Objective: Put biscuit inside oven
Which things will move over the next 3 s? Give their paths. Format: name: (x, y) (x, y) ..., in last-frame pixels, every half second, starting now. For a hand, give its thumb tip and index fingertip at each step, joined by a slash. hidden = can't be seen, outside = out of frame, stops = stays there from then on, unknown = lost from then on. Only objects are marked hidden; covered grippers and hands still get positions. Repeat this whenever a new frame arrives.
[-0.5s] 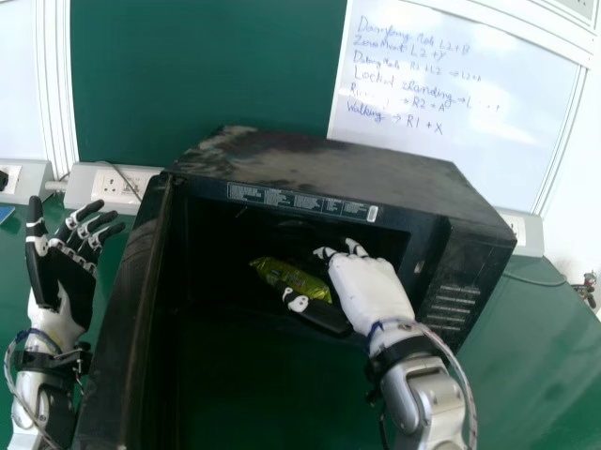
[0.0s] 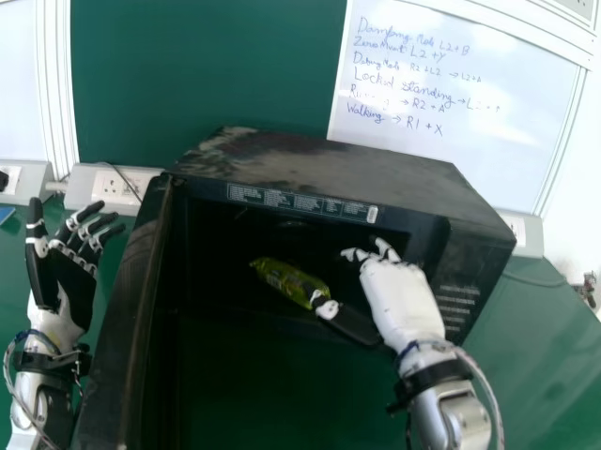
black microwave oven door: (131, 323) (131, 323) (131, 323) (131, 323) (164, 320) (219, 313) (274, 307)
left robot hand: (35, 198)/(103, 202) (36, 206)/(101, 210) (36, 213)/(99, 217) (44, 228)/(106, 232) (60, 234)/(123, 239) (77, 232)/(142, 238) (94, 230)/(161, 237)
right robot hand: (304, 285)/(342, 253) (364, 285)/(386, 262) (424, 285)/(429, 271) (461, 284)/(462, 276) (472, 283)/(472, 275) (474, 282)/(473, 274) (477, 281)/(475, 272)

